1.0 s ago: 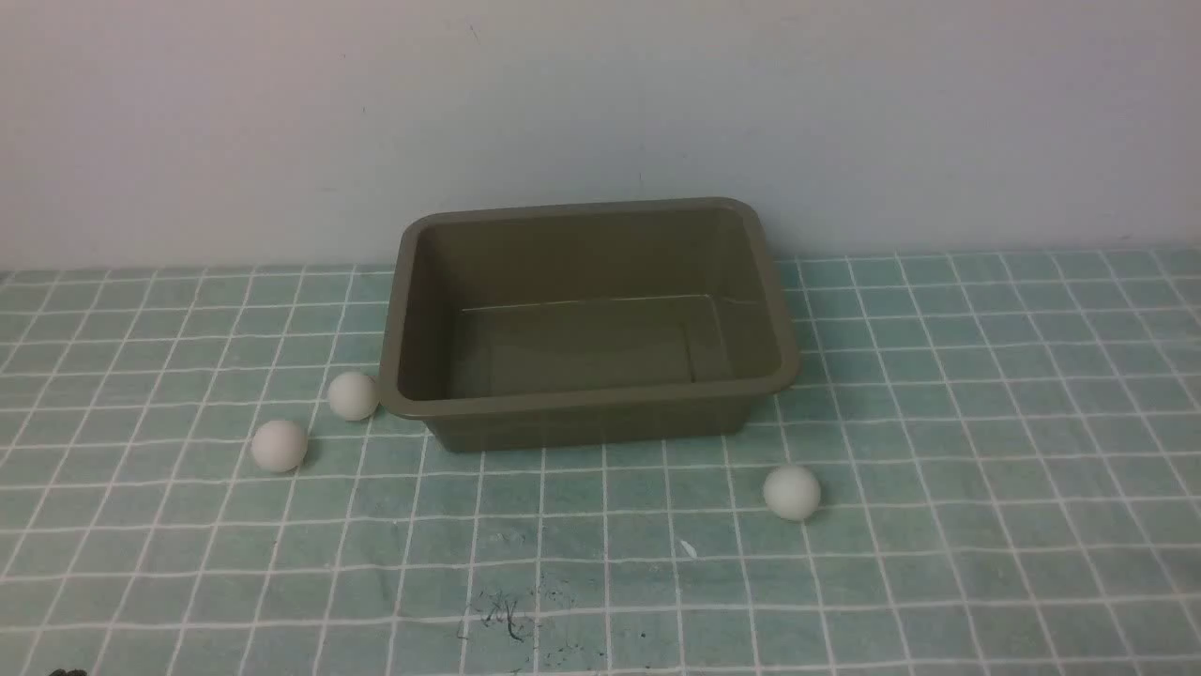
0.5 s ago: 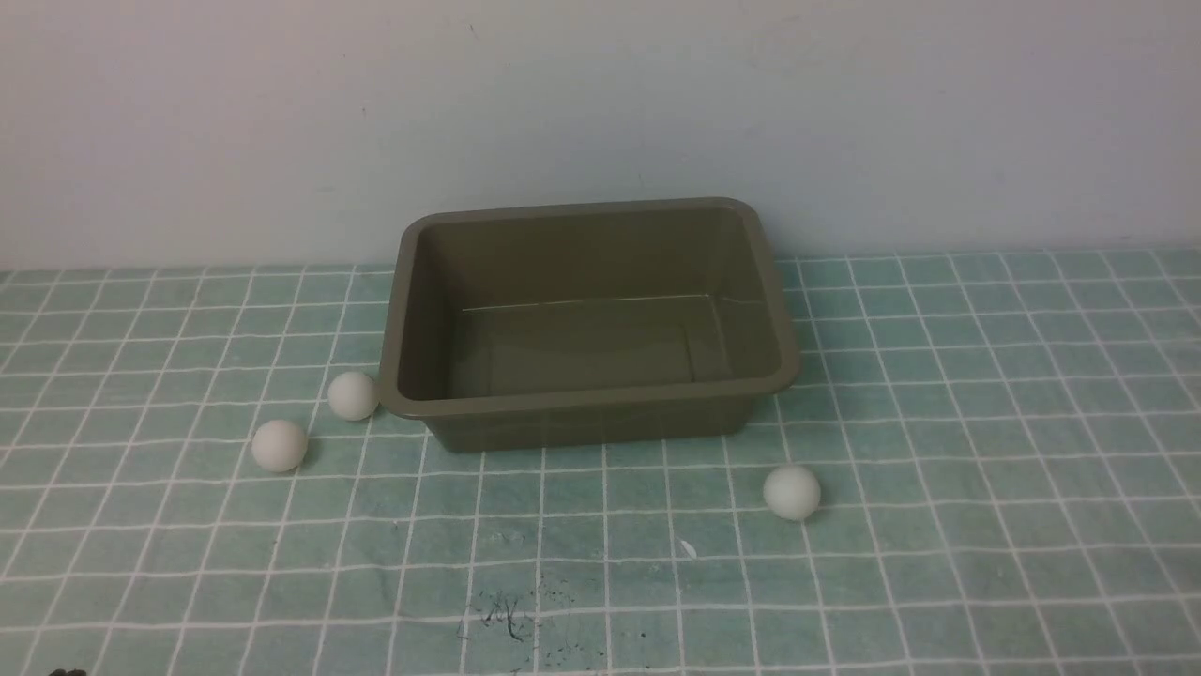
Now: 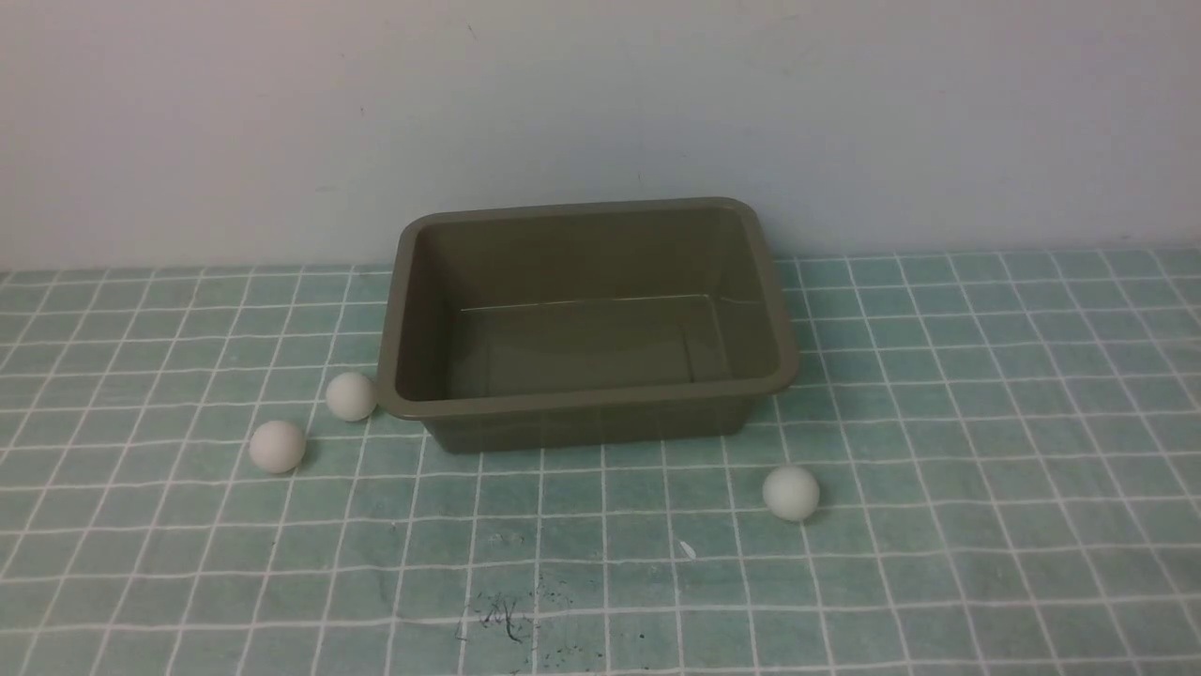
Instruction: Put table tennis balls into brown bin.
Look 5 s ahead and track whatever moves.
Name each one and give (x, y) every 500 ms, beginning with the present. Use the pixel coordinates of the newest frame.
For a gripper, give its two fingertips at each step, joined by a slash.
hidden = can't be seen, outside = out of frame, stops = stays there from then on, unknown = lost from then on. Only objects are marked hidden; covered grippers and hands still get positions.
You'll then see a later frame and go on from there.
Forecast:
white table tennis ball: (278, 445) (278, 445) (278, 445) (278, 445) (278, 445) (315, 376) (467, 322) (522, 379) (562, 400) (572, 402) (560, 404)
white table tennis ball: (351, 394) (351, 394) (351, 394) (351, 394) hidden (351, 394) (351, 394) (351, 394) (351, 394) (369, 322) (447, 228)
white table tennis ball: (792, 492) (792, 492) (792, 492) (792, 492) (792, 492) (792, 492) (792, 466) (790, 400) (722, 360) (615, 331) (558, 326)
robot's left gripper: outside (32, 316)/(32, 316) (277, 402)/(277, 402) (263, 405)/(292, 412) (264, 436)/(323, 450) (264, 291)/(314, 296) (448, 309)/(519, 313) (233, 271)/(234, 271) (326, 364)/(379, 372) (299, 320)/(342, 330) (480, 226)/(536, 237)
robot's right gripper: outside outside outside outside (1162, 541)/(1199, 544) (980, 361)/(1029, 353) (783, 440)/(832, 414) (775, 515)/(815, 498) (708, 229)/(757, 218) (932, 6)/(947, 2) outside

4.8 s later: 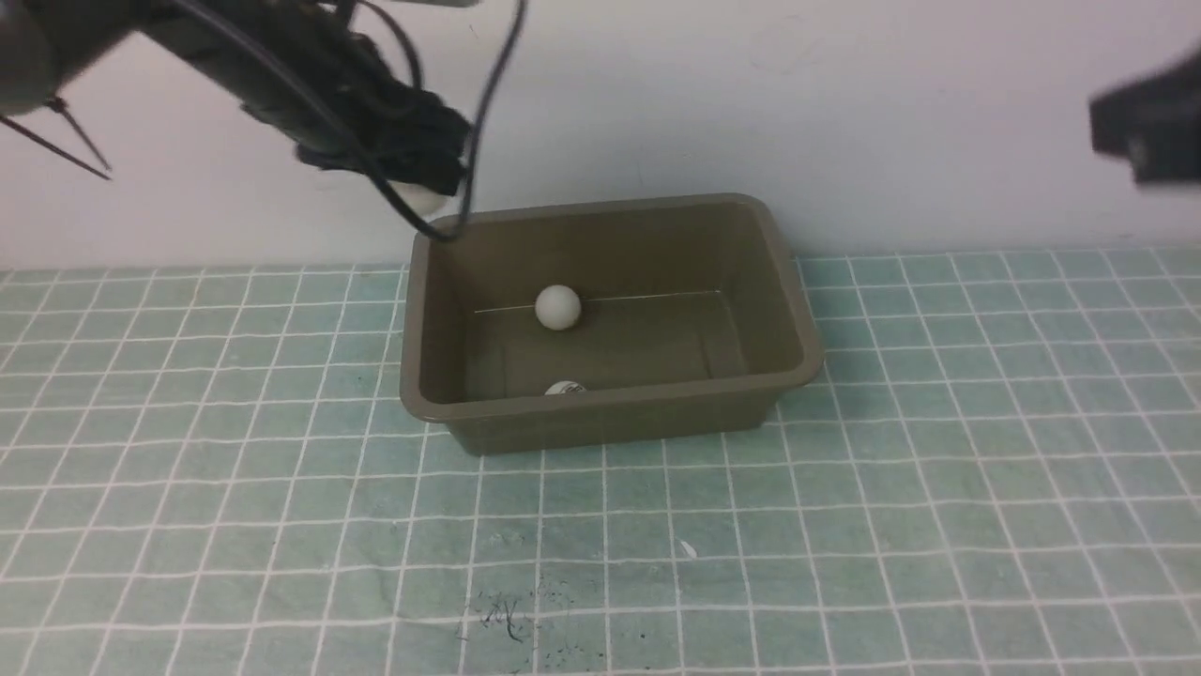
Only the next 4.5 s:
white table tennis ball: (420, 190) (488, 285) (489, 306) stops
white table tennis ball: (557, 308) (559, 353) (594, 359) (608, 384) (605, 393) (599, 397) stops
robot's left gripper: (411, 176)/(457, 185) (474, 181)/(524, 191) (198, 69)/(198, 69) outside outside (28, 639)/(28, 639) outside stops
robot's right gripper: (1111, 119)/(1111, 119) outside outside outside outside outside outside outside outside outside

